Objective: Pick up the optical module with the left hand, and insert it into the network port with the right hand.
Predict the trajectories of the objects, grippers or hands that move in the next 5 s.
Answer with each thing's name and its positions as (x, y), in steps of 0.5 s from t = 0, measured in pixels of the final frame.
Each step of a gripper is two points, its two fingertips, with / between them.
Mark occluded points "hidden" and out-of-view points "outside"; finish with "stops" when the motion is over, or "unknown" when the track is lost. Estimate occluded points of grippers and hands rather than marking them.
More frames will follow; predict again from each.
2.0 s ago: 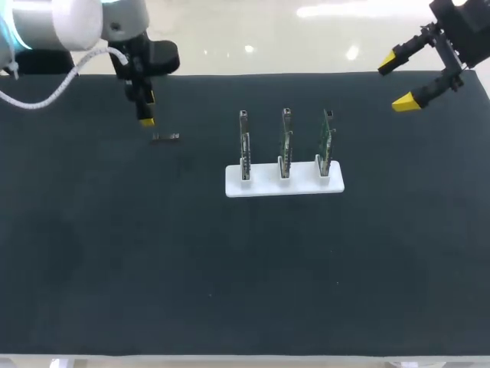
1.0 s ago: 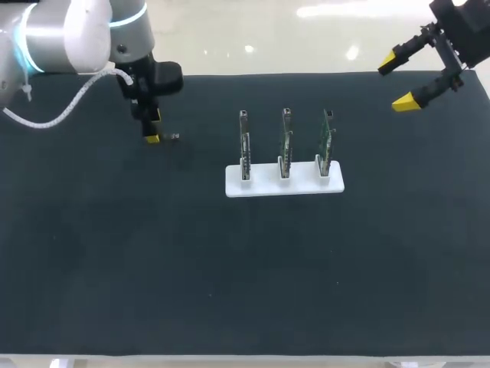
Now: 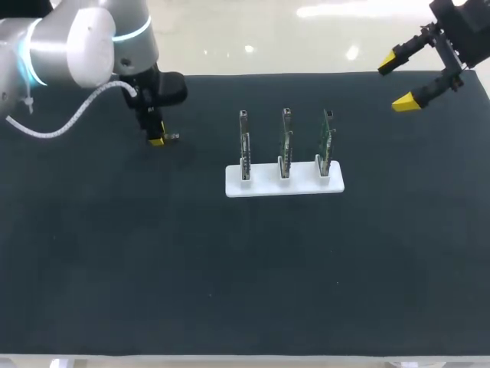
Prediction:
small metal optical module: (165, 138) (163, 114) (160, 89) (156, 69) (150, 68) (161, 61) (211, 65) (256, 73) (274, 72) (281, 70) (285, 68)
robot's left gripper: (160, 129)/(158, 147) (159, 129)/(158, 141) (159, 95)/(156, 106) (154, 66)/(147, 77) (148, 70)/(141, 81) (161, 66)/(153, 78) (219, 69)/(214, 82) (258, 79)/(257, 92) (277, 78)/(277, 92) (283, 73)/(284, 87) (285, 73)/(285, 87)

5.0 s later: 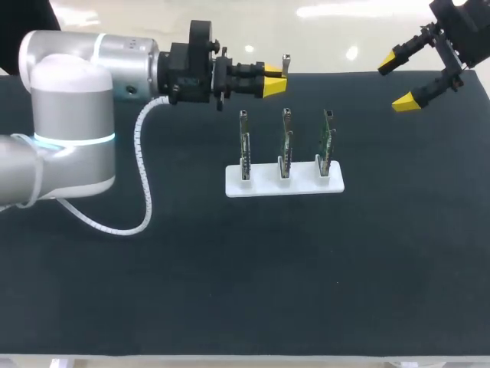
small metal optical module: (285, 68) (285, 68) (285, 68) (285, 68) (285, 68) (285, 68) (286, 68) (287, 70) (292, 76) (297, 76) (301, 76)
robot's left gripper: (285, 73)/(285, 87) (285, 73)/(285, 87) (285, 73)/(285, 87) (285, 73)/(285, 87) (285, 73)/(285, 87) (285, 73)/(285, 87) (285, 73)/(286, 87) (284, 69)/(285, 91) (260, 69)/(260, 103) (215, 66)/(210, 99) (208, 60)/(201, 91)
robot's right gripper: (394, 107)/(381, 73) (384, 94)/(372, 63) (328, 76)/(325, 47) (302, 71)/(303, 42) (288, 68)/(290, 41) (280, 70)/(282, 56) (284, 69)/(285, 60) (286, 66)/(287, 61) (293, 68)/(293, 63) (298, 68)/(298, 63) (299, 68)/(299, 63)

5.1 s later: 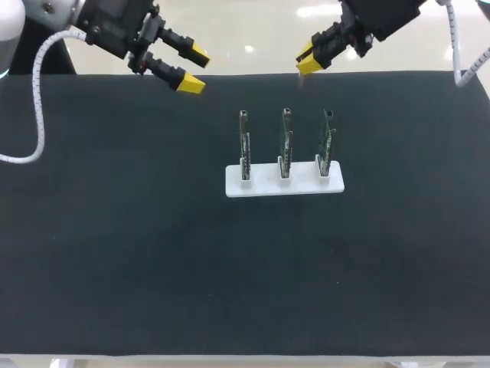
small metal optical module: (302, 76) (323, 82) (327, 88) (329, 93) (330, 96) (331, 100) (331, 101) (330, 103) (330, 107) (329, 111) (329, 115)
robot's right gripper: (302, 69)/(301, 64) (323, 76)/(321, 71) (328, 84)/(326, 79) (327, 89)/(326, 85) (331, 93)/(329, 88) (332, 94)/(330, 89) (332, 95)/(331, 90) (331, 97)/(329, 92) (331, 99)/(329, 93) (331, 97)/(330, 93) (333, 96)/(333, 95)

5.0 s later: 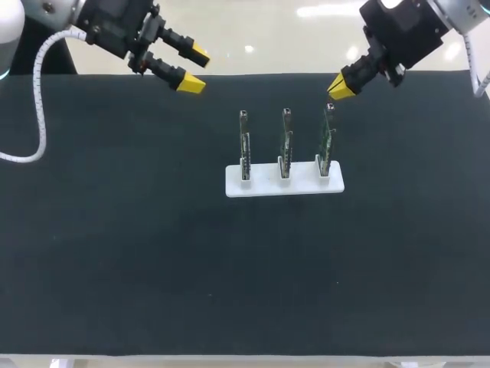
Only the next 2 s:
robot's right gripper: (333, 96)/(333, 95) (331, 101)/(331, 100) (330, 103)/(329, 102) (327, 105)/(327, 105) (326, 107)/(326, 107)

